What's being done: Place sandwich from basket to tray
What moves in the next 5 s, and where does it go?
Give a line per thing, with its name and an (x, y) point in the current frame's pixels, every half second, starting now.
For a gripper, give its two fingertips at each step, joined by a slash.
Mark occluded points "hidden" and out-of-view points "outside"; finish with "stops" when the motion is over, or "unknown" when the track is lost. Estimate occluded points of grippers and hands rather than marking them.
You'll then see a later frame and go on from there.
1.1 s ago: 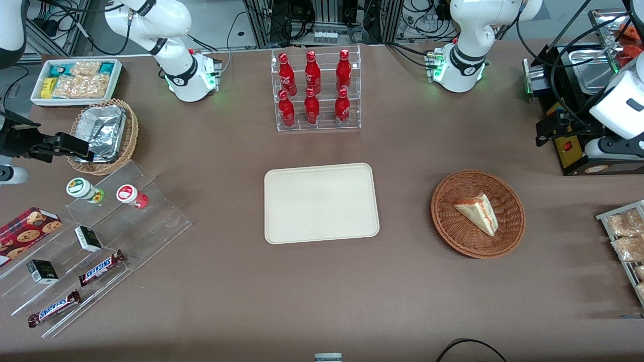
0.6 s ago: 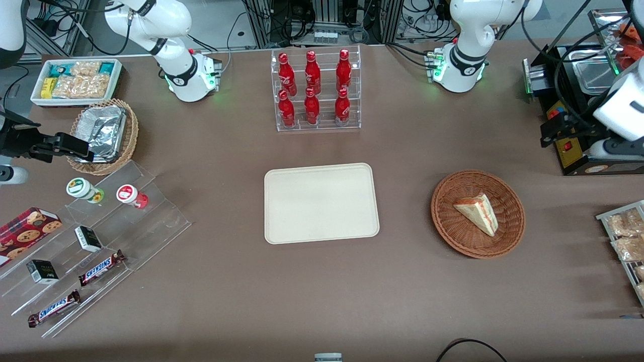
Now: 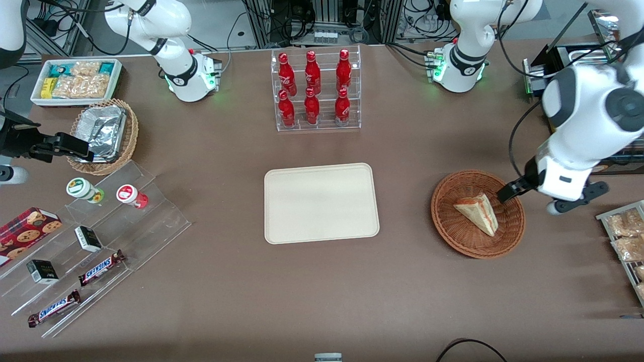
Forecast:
triangular sandwich: (479, 213) (479, 213) (479, 213) (479, 215) (469, 214) (424, 213) (365, 213) (327, 212) (322, 207) stops
gripper: (502, 199)/(531, 186) (485, 210)/(508, 193) (470, 212)/(491, 197) (468, 211)/(484, 200) (472, 210)/(479, 206) (426, 197)/(432, 195) (353, 195)/(358, 195) (323, 198)/(328, 198) (319, 195)/(324, 195) (315, 191)/(325, 191) (314, 187)/(344, 185)

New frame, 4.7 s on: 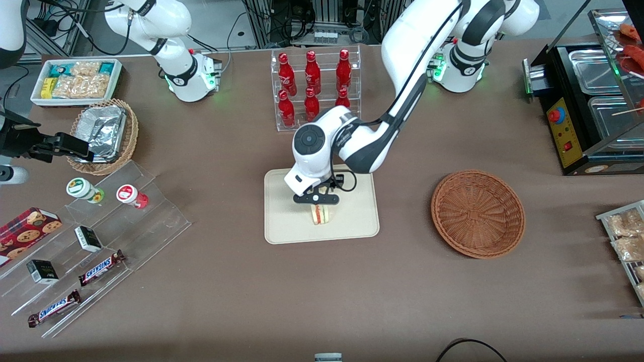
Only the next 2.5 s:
gripper: (313, 189)/(332, 189) (339, 190)/(371, 184) (423, 185)/(459, 177) (485, 160)/(525, 158) (515, 153)/(557, 154) (534, 159)/(576, 159)

